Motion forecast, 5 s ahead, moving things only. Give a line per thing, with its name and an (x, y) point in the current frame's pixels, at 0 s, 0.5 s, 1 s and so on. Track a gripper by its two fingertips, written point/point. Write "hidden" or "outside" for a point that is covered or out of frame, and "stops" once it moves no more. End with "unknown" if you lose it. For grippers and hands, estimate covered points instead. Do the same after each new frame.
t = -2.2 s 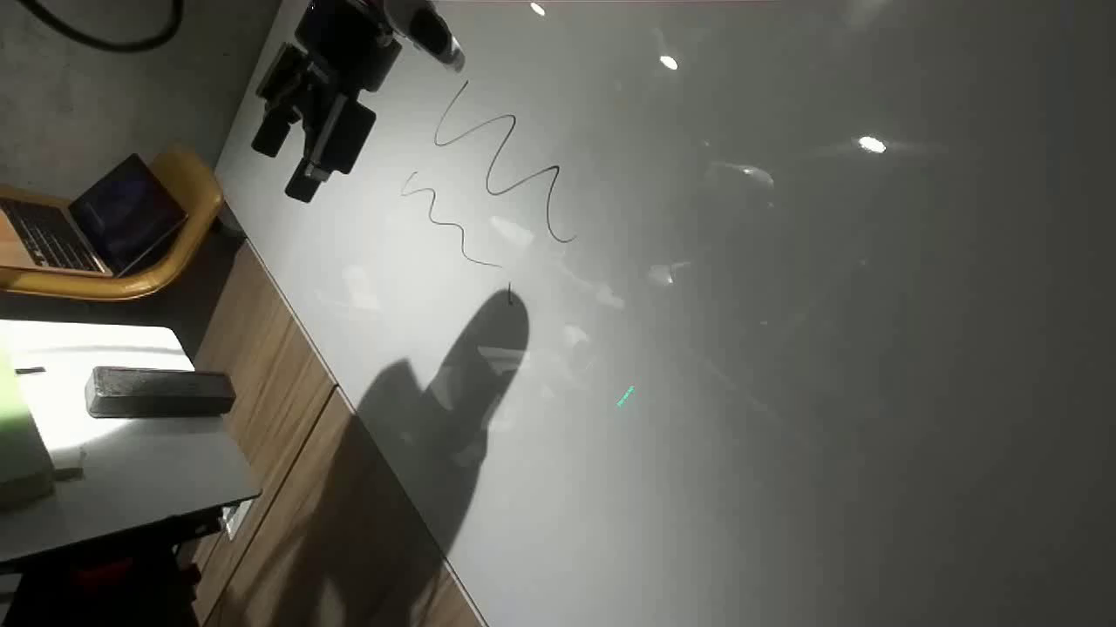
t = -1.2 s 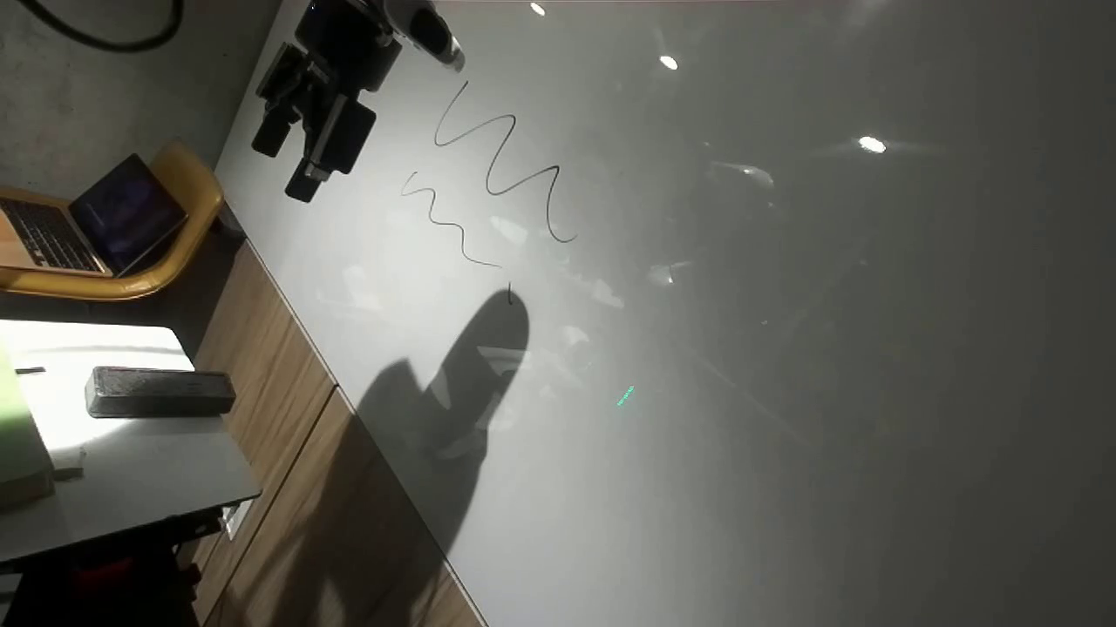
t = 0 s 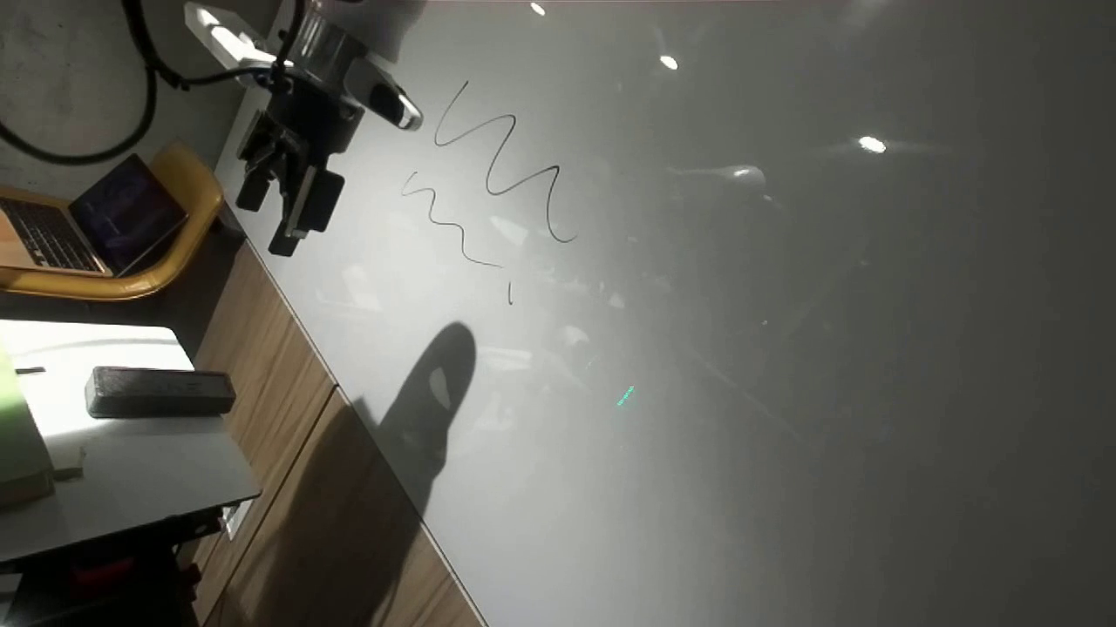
dark whiteboard eraser: (159, 392) (159, 392) (159, 392) (159, 392) (159, 392) (160, 394) (170, 388) (226, 324) (327, 201) (392, 133) (417, 128)
gripper: (279, 254)/(246, 212) (207, 323)/(188, 276) (180, 375)/(163, 326) (157, 393)/(142, 345) (160, 407)/(142, 360) (159, 408)/(143, 372) (154, 406)/(144, 380) (221, 350)/(204, 331) (351, 206)/(328, 197) (396, 80)/(371, 75) (436, 60)/(412, 62)

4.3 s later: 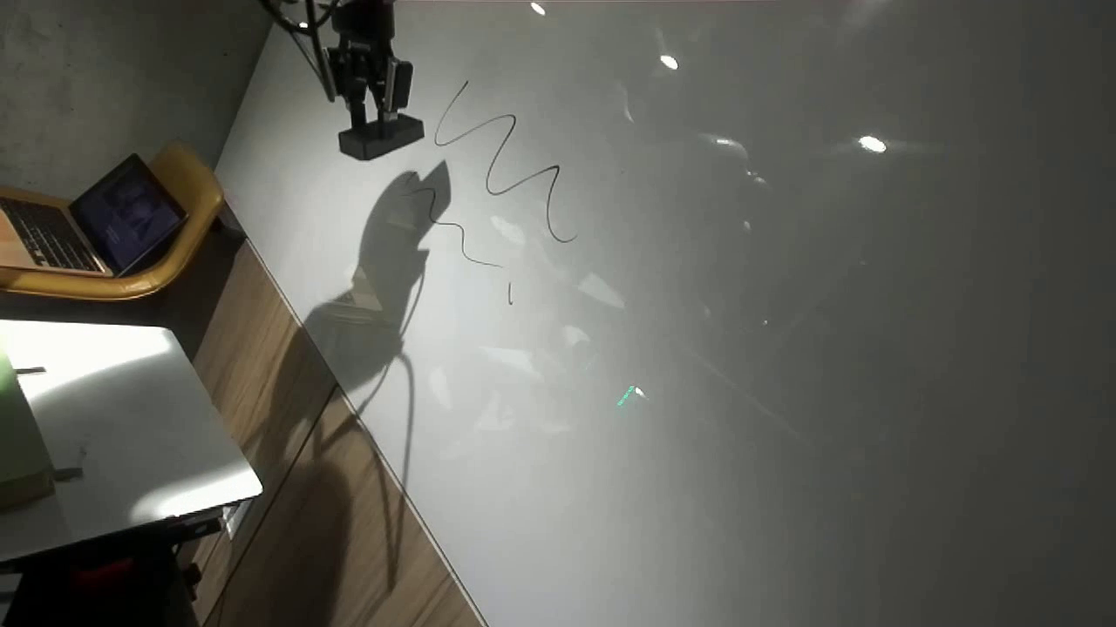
dark whiteboard eraser: (380, 136) (406, 130) (431, 125) (446, 117) (446, 98) (447, 97) (449, 118) (452, 145) (432, 147) (417, 142) (438, 143)
gripper: (387, 137)/(363, 130) (410, 45)/(386, 44) (448, 99)/(424, 100) (457, 115)/(434, 116) (465, 84)/(442, 86) (449, 80)/(426, 82) (451, 92)/(429, 94) (461, 150)/(439, 150) (444, 148)/(422, 148) (423, 142)/(401, 142) (441, 145)/(418, 145)

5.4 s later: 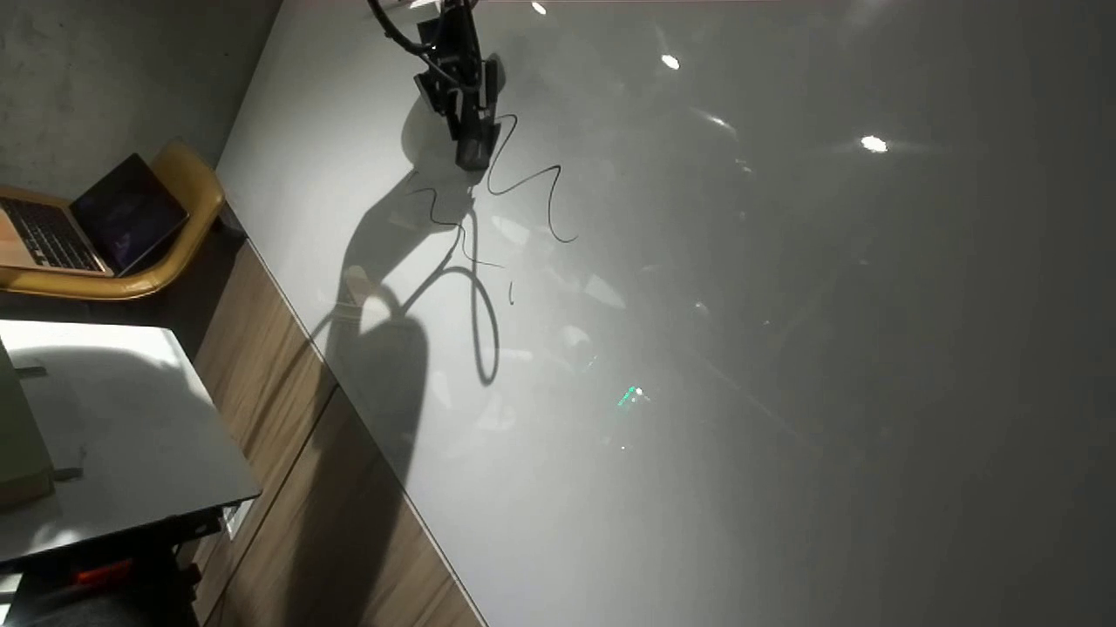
dark whiteboard eraser: (476, 139) (539, 137) (557, 145) (550, 165) (508, 183) (453, 193) (458, 197) (506, 205) (591, 214) (602, 227) (559, 242)
gripper: (485, 136)/(461, 140) (562, 124)/(535, 131) (572, 133)/(545, 140) (562, 166)/(535, 172) (521, 182)/(497, 185) (460, 194)/(438, 195) (463, 198)/(440, 199) (511, 206)/(486, 209) (613, 210)/(582, 215) (629, 219)/(597, 224) (564, 245)/(537, 247)

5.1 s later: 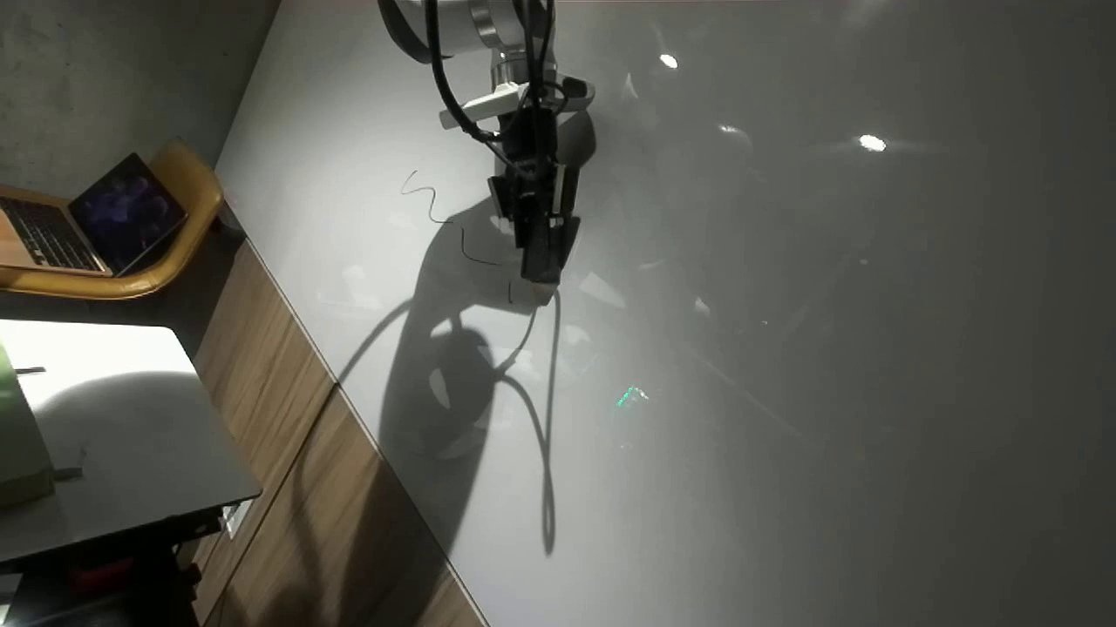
dark whiteboard eraser: (544, 246) (474, 241) (438, 228) (412, 193) (399, 175) (392, 174) (404, 179) (455, 197) (514, 276) (529, 310) (476, 244)
gripper: (553, 247)/(526, 248) (486, 245)/(461, 245) (437, 232)/(413, 231) (425, 196)/(401, 196) (408, 174)/(385, 174) (401, 175)/(378, 175) (413, 180)/(390, 181) (464, 195)/(440, 197) (522, 271)/(496, 272) (543, 321)/(518, 316) (482, 249)/(459, 245)

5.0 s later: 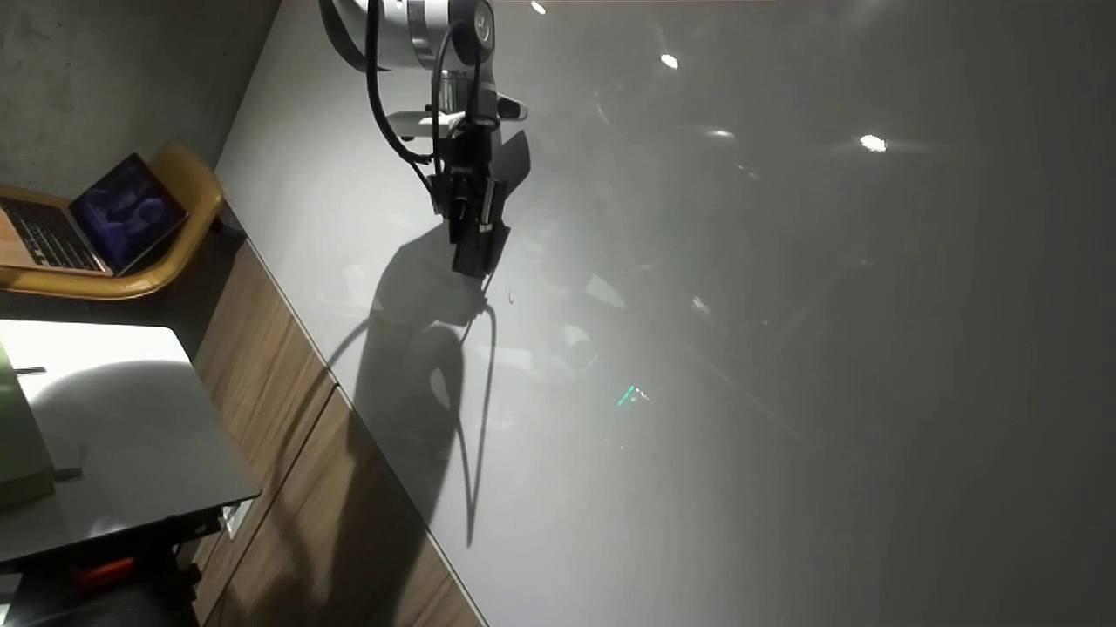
dark whiteboard eraser: (476, 244) (489, 249) (524, 278) (536, 287) (522, 275) (501, 259) (478, 240) (477, 218) (498, 215) (513, 226) (510, 247)
gripper: (482, 249)/(459, 245) (506, 250)/(475, 246) (560, 286)/(513, 280) (562, 293)/(523, 287) (553, 286)/(524, 281) (527, 270)/(499, 266) (494, 245)/(467, 241) (490, 220)/(461, 221) (522, 212)/(490, 215) (534, 224)/(501, 225) (541, 249)/(509, 247)

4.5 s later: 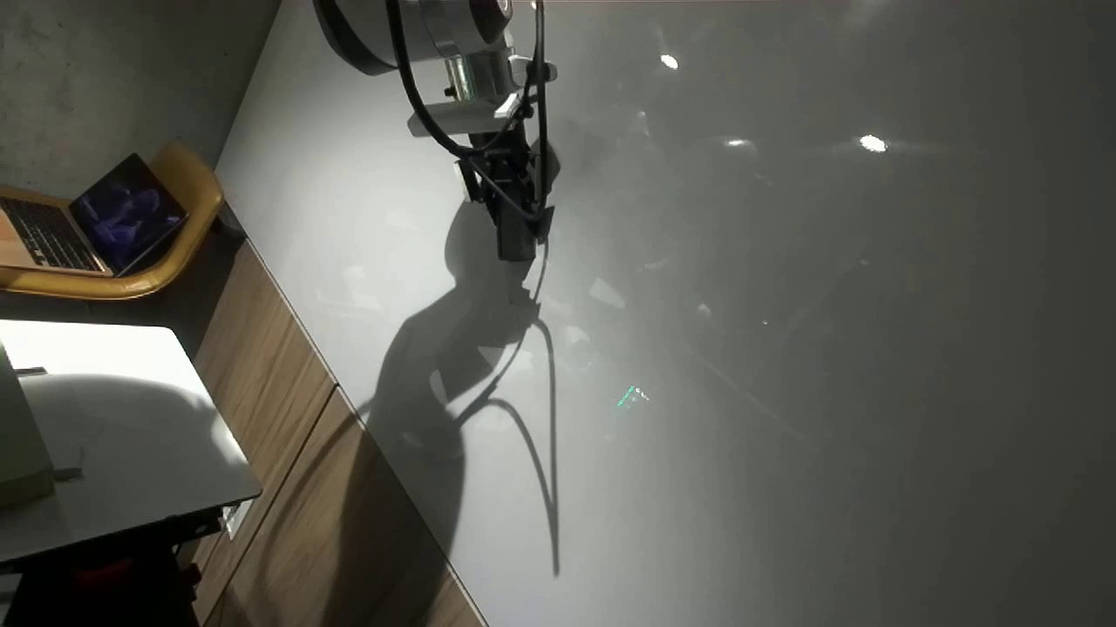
dark whiteboard eraser: (514, 226) (510, 249) (506, 271) (516, 270) (536, 253) (557, 236) (555, 233) (550, 232) (540, 243) (526, 260) (516, 275)
gripper: (534, 226)/(502, 226) (541, 249)/(509, 248) (530, 268)/(499, 265) (519, 296)/(488, 292) (555, 263)/(522, 263) (581, 234)/(548, 235) (574, 234)/(543, 232) (568, 236)/(539, 229) (553, 248)/(528, 236) (539, 267)/(515, 251) (528, 285)/(504, 269)

